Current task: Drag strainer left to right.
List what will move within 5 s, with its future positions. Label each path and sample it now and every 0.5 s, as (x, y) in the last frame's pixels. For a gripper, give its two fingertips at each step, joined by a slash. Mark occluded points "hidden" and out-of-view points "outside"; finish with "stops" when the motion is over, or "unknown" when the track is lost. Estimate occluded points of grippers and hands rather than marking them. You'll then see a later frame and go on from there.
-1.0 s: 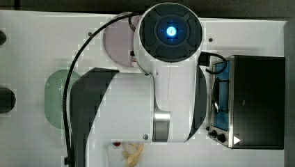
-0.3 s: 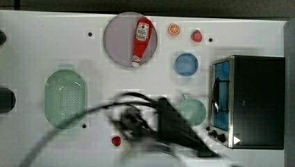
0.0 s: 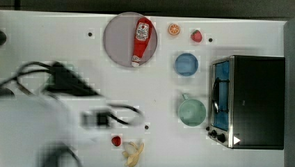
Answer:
green oval strainer: (66, 99) (66, 99) (66, 99) (67, 99) (70, 99) (78, 99) (91, 100) (117, 98) (140, 96) (156, 96) (160, 96)
gripper: (98, 119)/(71, 96) (48, 128)/(34, 108) (52, 113)/(47, 91) (73, 107)/(73, 89) (85, 109)/(85, 91) (92, 111)/(93, 92) (104, 110)/(105, 92) (128, 109)/(130, 90) (149, 107)/(150, 89) (167, 107)/(169, 89) (174, 105)/(173, 87)

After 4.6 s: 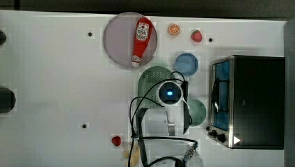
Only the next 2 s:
gripper: (169, 107)/(171, 88) (172, 105)/(170, 87) (163, 103)/(156, 83) (157, 106)/(145, 81) (162, 131)/(143, 102)

